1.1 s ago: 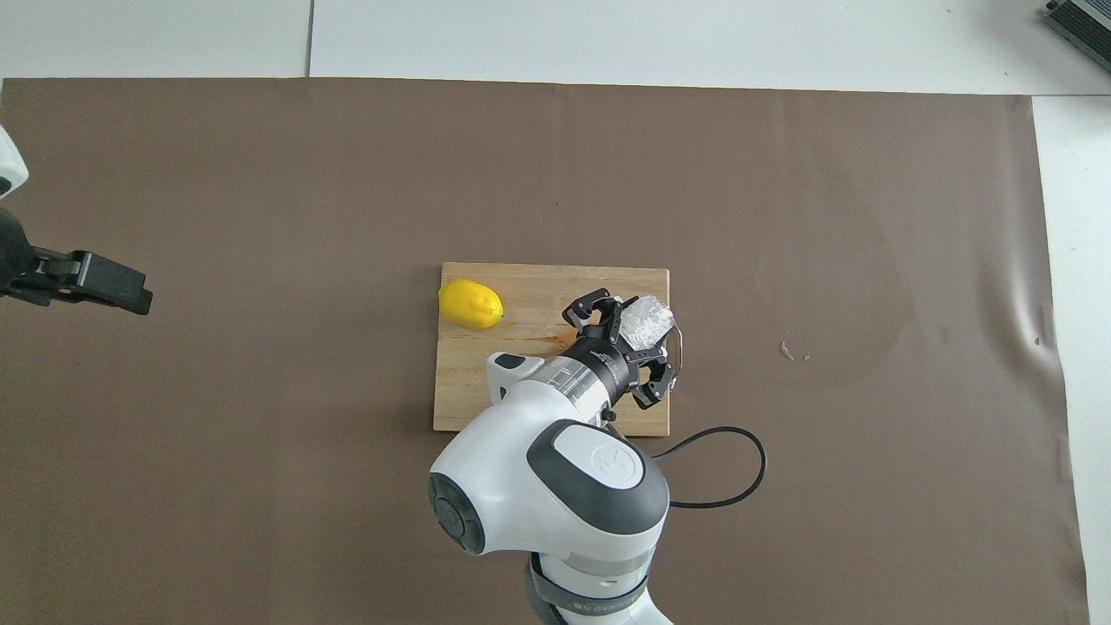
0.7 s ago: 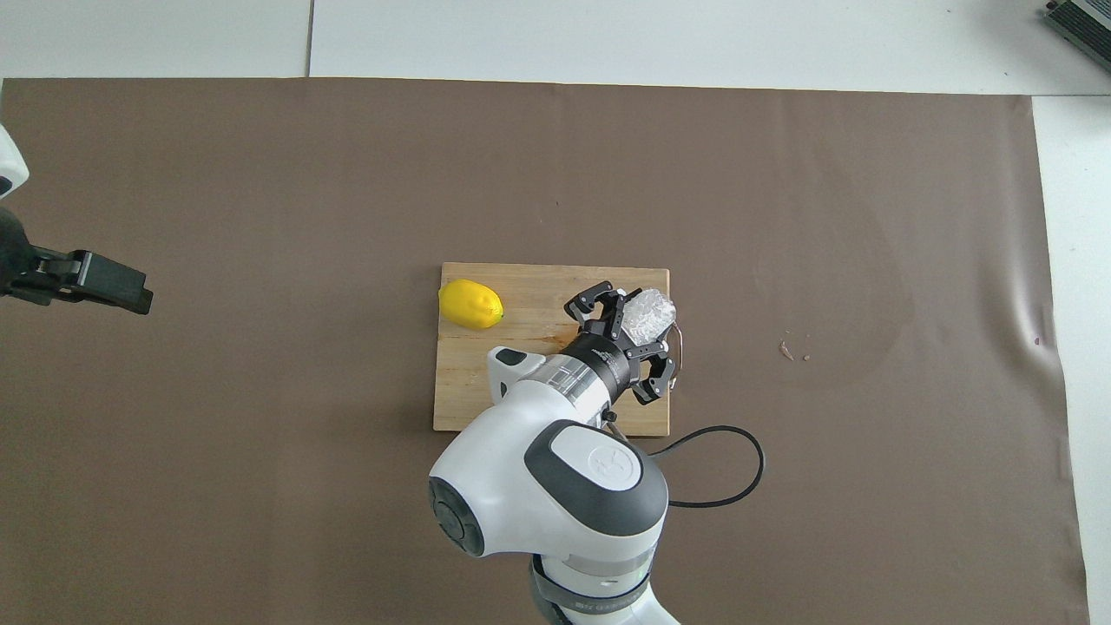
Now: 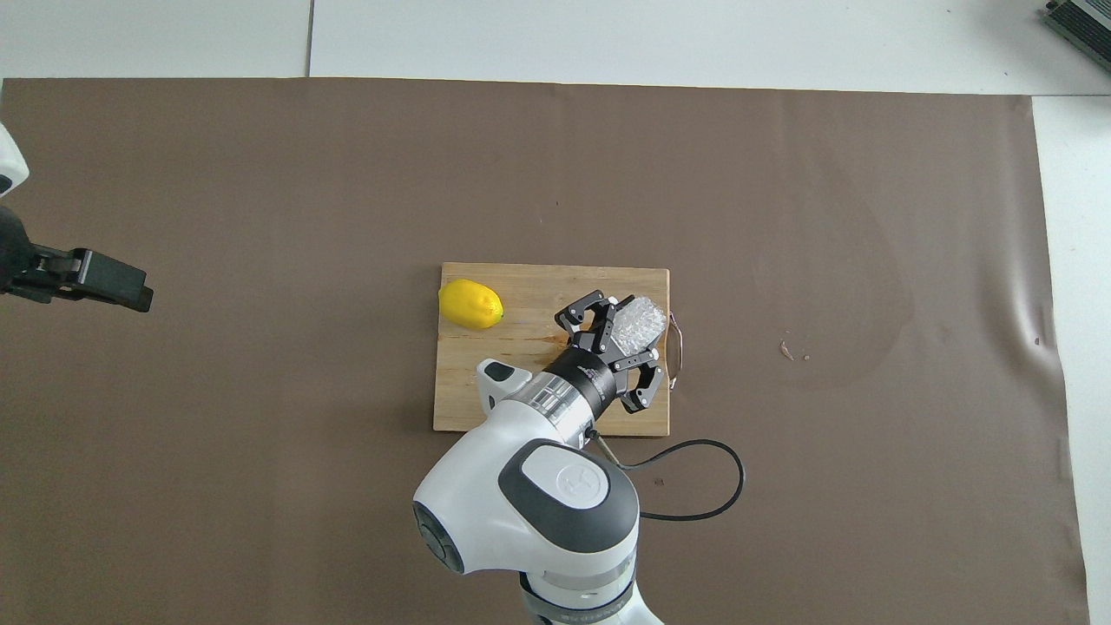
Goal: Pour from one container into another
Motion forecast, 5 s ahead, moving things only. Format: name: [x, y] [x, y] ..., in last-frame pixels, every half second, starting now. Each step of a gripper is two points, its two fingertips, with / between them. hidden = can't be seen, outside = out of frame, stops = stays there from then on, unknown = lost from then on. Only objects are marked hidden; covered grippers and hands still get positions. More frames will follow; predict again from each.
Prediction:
clear textured glass cup: [637, 325] [640, 326] [650, 325] [677, 330] hidden hidden [750, 326] [770, 340] [810, 351] [844, 361] [844, 361]
robot's right gripper: [631, 298]/[655, 329] [633, 300]/[657, 330] [644, 297]/[666, 330] [659, 309]/[673, 346] [719, 297]/[723, 337] [762, 286]/[761, 322] [741, 309]/[742, 343] [743, 328]/[745, 361] [800, 336]/[802, 369] [827, 345]/[831, 381] [830, 312]/[834, 373]

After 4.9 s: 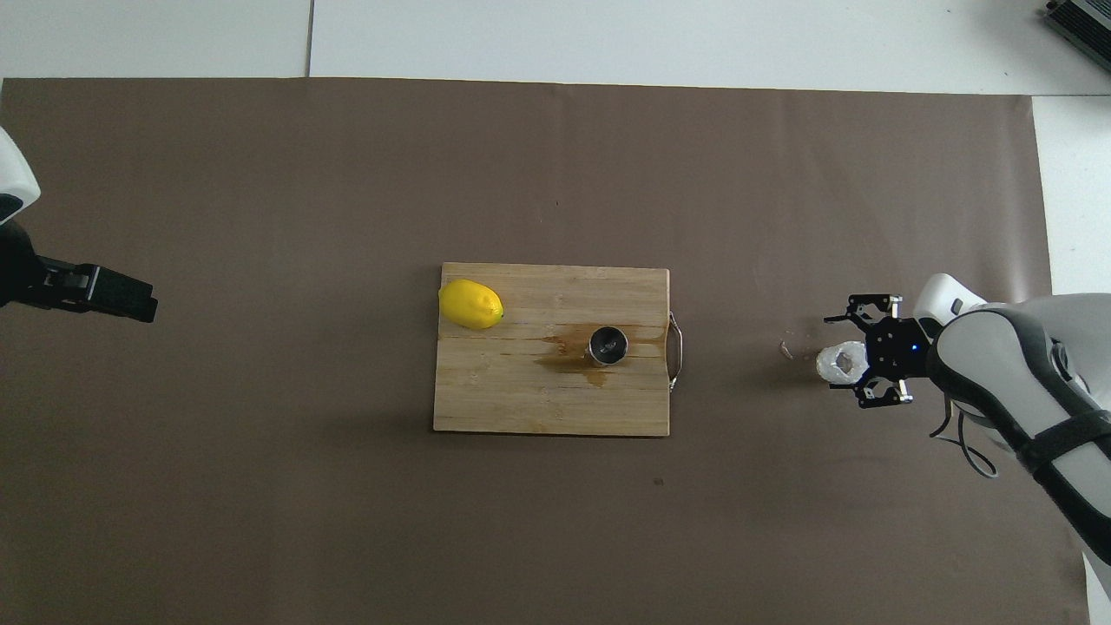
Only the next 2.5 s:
robot's right gripper: [827, 321]/[833, 381] [856, 300]/[853, 366] [898, 290]/[870, 354] [932, 278]/[867, 315] [1021, 276]/[928, 275] [1034, 283]/[938, 272]

